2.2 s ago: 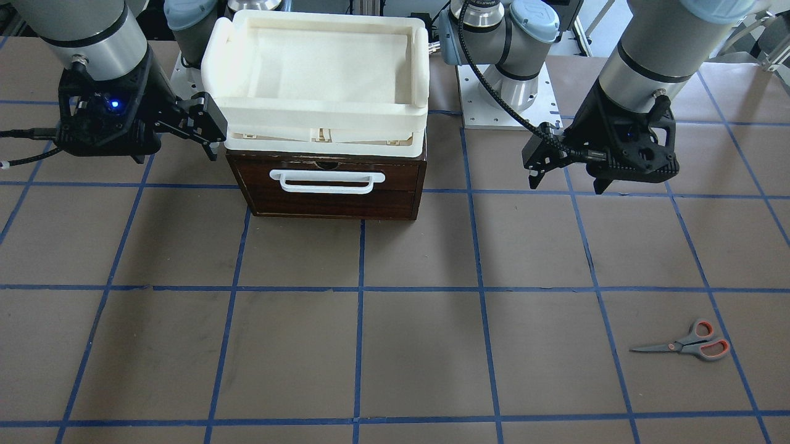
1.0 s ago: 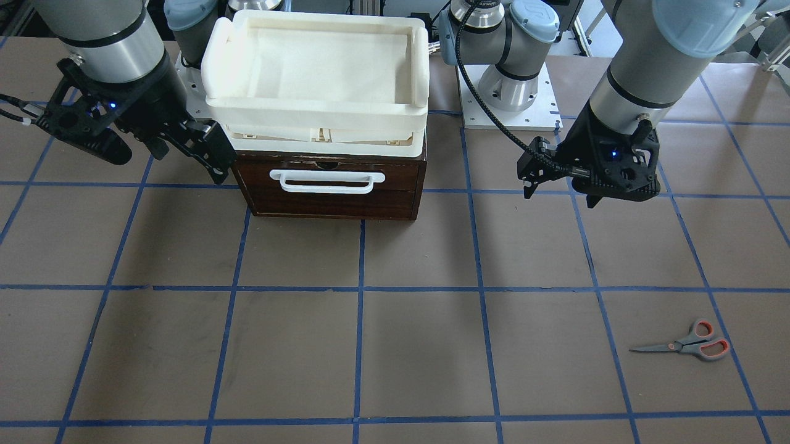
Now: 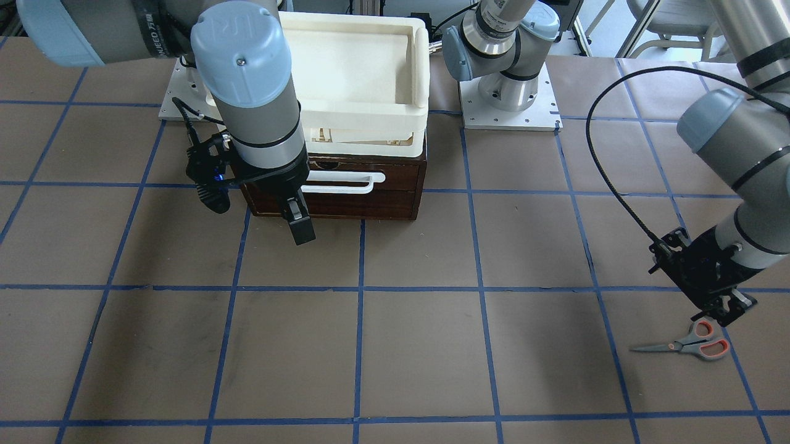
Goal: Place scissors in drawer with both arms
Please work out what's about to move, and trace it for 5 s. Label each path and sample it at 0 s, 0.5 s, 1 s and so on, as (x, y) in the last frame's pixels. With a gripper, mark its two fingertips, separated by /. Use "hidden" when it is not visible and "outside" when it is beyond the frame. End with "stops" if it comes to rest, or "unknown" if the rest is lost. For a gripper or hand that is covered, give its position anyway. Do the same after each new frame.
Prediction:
orange-handled scissors: (690, 344) (690, 344) (690, 344) (690, 344) (690, 344) (691, 343) (690, 343) (685, 342) (675, 341) (666, 340) (632, 331)
robot's left gripper: (691, 313)/(651, 272) (700, 363)/(679, 316) (700, 372)/(682, 327) (695, 373)/(679, 329) (689, 370)/(675, 329) (684, 366)/(673, 334) (680, 359)/(674, 342) (681, 360)/(676, 342) (683, 364)/(677, 346) (676, 361)/(670, 342) (623, 348)/(620, 328)
robot's right gripper: (301, 232)/(283, 184) (323, 239)/(316, 190) (327, 233)/(325, 184) (327, 222)/(328, 175) (325, 214)/(326, 167) (325, 216)/(327, 170) (327, 218)/(329, 172) (329, 219)/(332, 174) (330, 221)/(332, 176) (330, 224)/(332, 179) (333, 235)/(334, 190)

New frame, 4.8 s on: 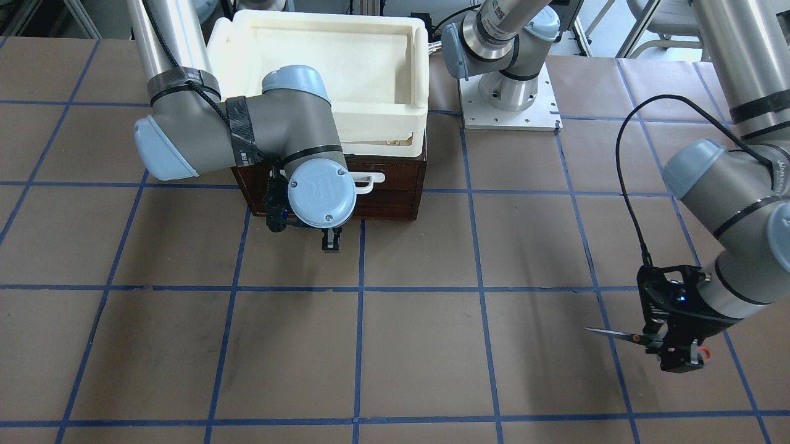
orange-handled scissors: (659, 339) (582, 316) (549, 295) (541, 291) (539, 290) (537, 289) (536, 287) (534, 287) (533, 287) (532, 286) (525, 281)
wooden drawer with white handle: (328, 165) (327, 171) (326, 177) (325, 186) (324, 195) (322, 202) (321, 209) (320, 216) (319, 221) stops
robot's left gripper: (649, 355)/(645, 335) (568, 328)/(566, 308) (533, 304)/(532, 285) (525, 300)/(525, 281) (524, 300)/(524, 281) (522, 298)/(522, 279) (522, 297)/(521, 279) (520, 296)/(520, 278) stops
robot's right gripper: (331, 227)/(333, 182) (336, 249)/(335, 204) (334, 263)/(332, 217) (332, 278)/(328, 231) (327, 295)/(322, 247) (325, 310)/(319, 261) (324, 319)/(316, 270) (323, 328)/(314, 279) (322, 335)/(313, 286) (313, 322)/(304, 270) (259, 302)/(230, 254)

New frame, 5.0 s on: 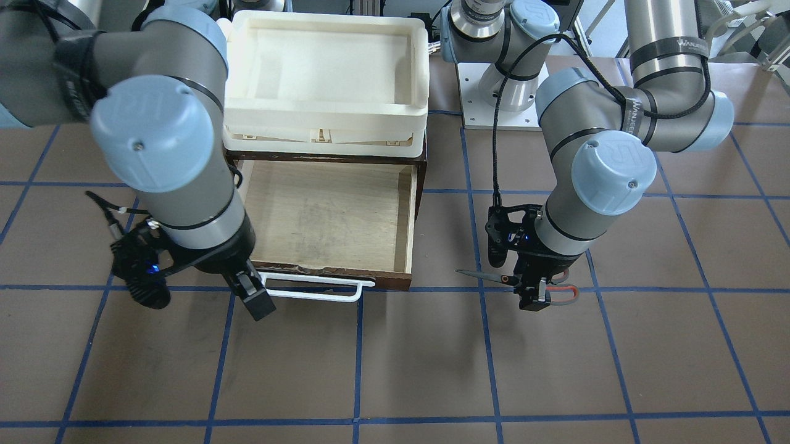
orange-handled scissors: (530, 284) (465, 238) (412, 207) (379, 205) (355, 204) (347, 207) (347, 209) (347, 211) (347, 214) stops
robot's left gripper: (517, 293)/(516, 274) (477, 259)/(476, 240) (390, 212)/(389, 194) (360, 209)/(359, 191) (344, 217)/(344, 199) (339, 218)/(339, 201) (339, 220)/(340, 203) (339, 223)/(340, 206) (340, 223)/(341, 206) (339, 232)/(340, 195) (343, 228)/(342, 185)
robot's right gripper: (266, 303)/(239, 255) (204, 271)/(152, 238) (171, 246)/(106, 232) (154, 246)/(88, 231) (147, 245)/(80, 229) (146, 244)/(80, 228) (148, 243)/(81, 228) (165, 235)/(98, 222) (193, 214)/(124, 210) (195, 209)/(126, 206) (193, 200)/(124, 196)

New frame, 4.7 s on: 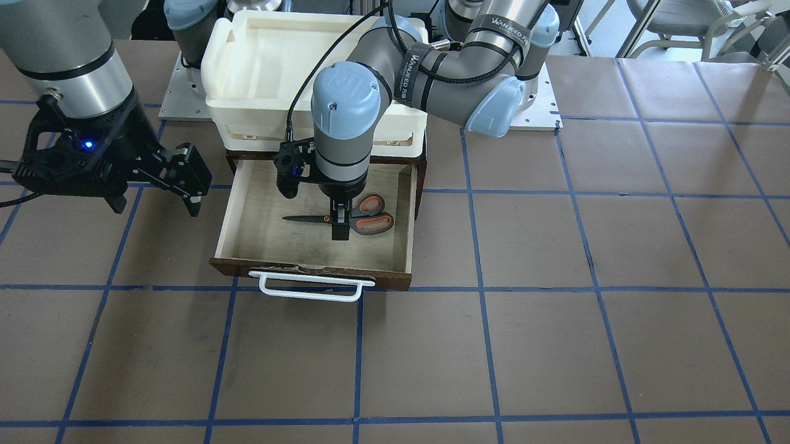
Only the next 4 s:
robot's left gripper: (339, 232)/(340, 191) (358, 228)/(354, 184) (445, 223)/(420, 180) (519, 177)/(465, 147) (546, 140)/(485, 133) (555, 136)/(497, 138) (556, 139)/(498, 141) (559, 145)/(501, 146) (561, 147)/(503, 148)
robot's right gripper: (195, 208)/(126, 204) (194, 192)/(125, 188) (206, 165)/(138, 163) (209, 155)/(141, 153) stops

